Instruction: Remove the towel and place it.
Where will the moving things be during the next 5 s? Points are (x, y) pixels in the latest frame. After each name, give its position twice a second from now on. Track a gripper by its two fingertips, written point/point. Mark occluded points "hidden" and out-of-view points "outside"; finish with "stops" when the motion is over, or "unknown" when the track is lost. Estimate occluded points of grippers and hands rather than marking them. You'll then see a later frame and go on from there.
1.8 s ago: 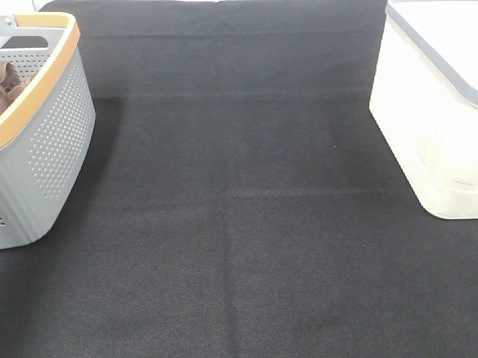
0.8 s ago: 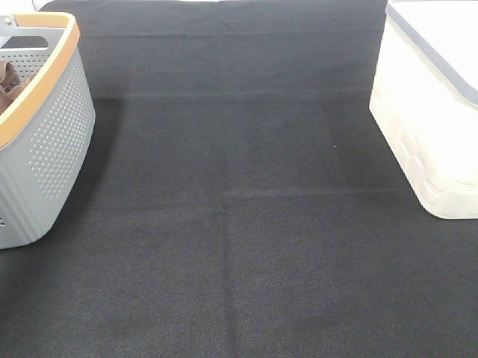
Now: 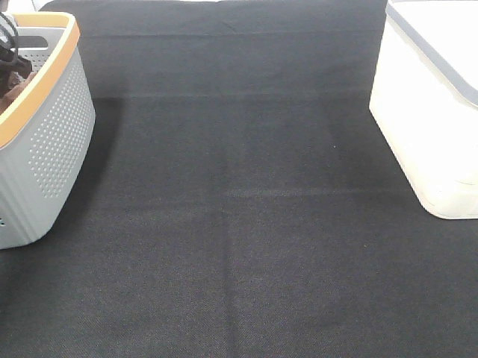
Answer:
brown towel: (3, 101) (3, 101) (3, 100) (2, 99) (12, 73) (22, 44) (102, 46) (199, 55) (252, 59) (267, 67) (295, 75)
right gripper: outside outside outside outside outside outside outside outside (360, 85)/(364, 105) (307, 96)/(312, 114) (255, 150)/(262, 166)

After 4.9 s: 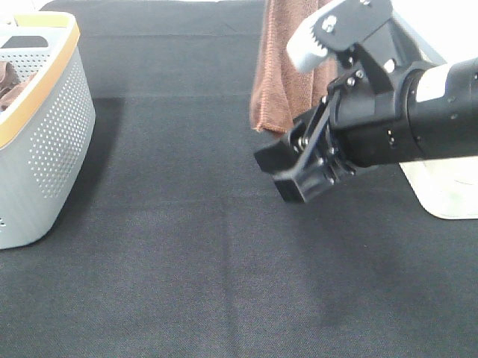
brown towel: (299, 75) (271, 76) (284, 76) (324, 88) (304, 83) (296, 87) (270, 91) (245, 94) (248, 100) (241, 97) (248, 93)
right gripper: (255, 154)/(262, 169) (250, 127)/(256, 144) (215, 108)/(220, 125) (213, 102)/(217, 121) (210, 100)/(214, 121) (206, 101)/(210, 122) (207, 113)/(212, 132) (207, 124)/(213, 142) (252, 163)/(257, 178) (257, 146)/(263, 162) (223, 123)/(230, 142)

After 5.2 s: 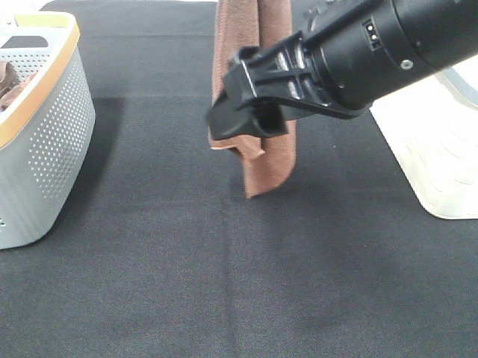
brown towel: (255, 91) (260, 92) (265, 94) (254, 92) (241, 91) (228, 90) (215, 89) (236, 60) (239, 51) (228, 61) (219, 87)
right gripper: (207, 117)/(214, 137) (197, 122)/(203, 142) (187, 128)/(193, 146) (199, 115)/(206, 136) outside outside outside outside outside outside (243, 35)/(245, 40)

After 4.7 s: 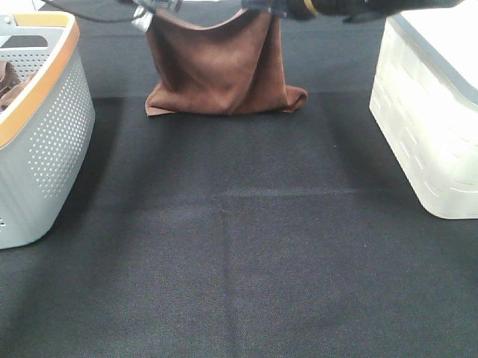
brown towel: (220, 71) (218, 102) (216, 109) (213, 115) (212, 117) (216, 123) (234, 101) (239, 102) (244, 104) (246, 112) (241, 133)
left gripper: (147, 13)/(152, 14) (132, 67)/(136, 68) (127, 89)/(131, 90) (122, 109)/(127, 110) (118, 114)/(122, 115) (120, 114)/(125, 115) (143, 106)/(147, 105) (147, 103)/(152, 102) (152, 100)/(156, 99) (150, 109)/(155, 108) (138, 143)/(142, 142)
right gripper: (242, 3)/(243, 8) (245, 62)/(247, 68) (250, 78)/(252, 85) (255, 90)/(257, 98) (235, 99)/(237, 104) (250, 105)/(253, 111) (302, 49)/(305, 56) (311, 51)/(314, 57) (320, 53)/(323, 58) (327, 70)/(331, 75) (332, 119)/(337, 123)

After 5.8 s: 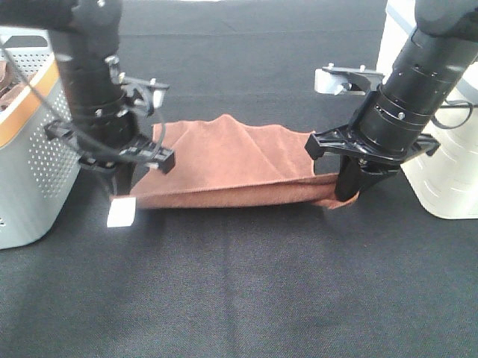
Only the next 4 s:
brown towel: (233, 167) (226, 201) (227, 227) (223, 230) stops
left gripper: (118, 197)/(122, 197) (89, 239)/(103, 241) (69, 218)/(118, 232) (46, 164)/(103, 181) outside outside outside outside outside
right gripper: (340, 198)/(345, 200) (342, 232)/(360, 231) (345, 243)/(408, 236) (360, 218)/(422, 210) outside outside outside outside outside

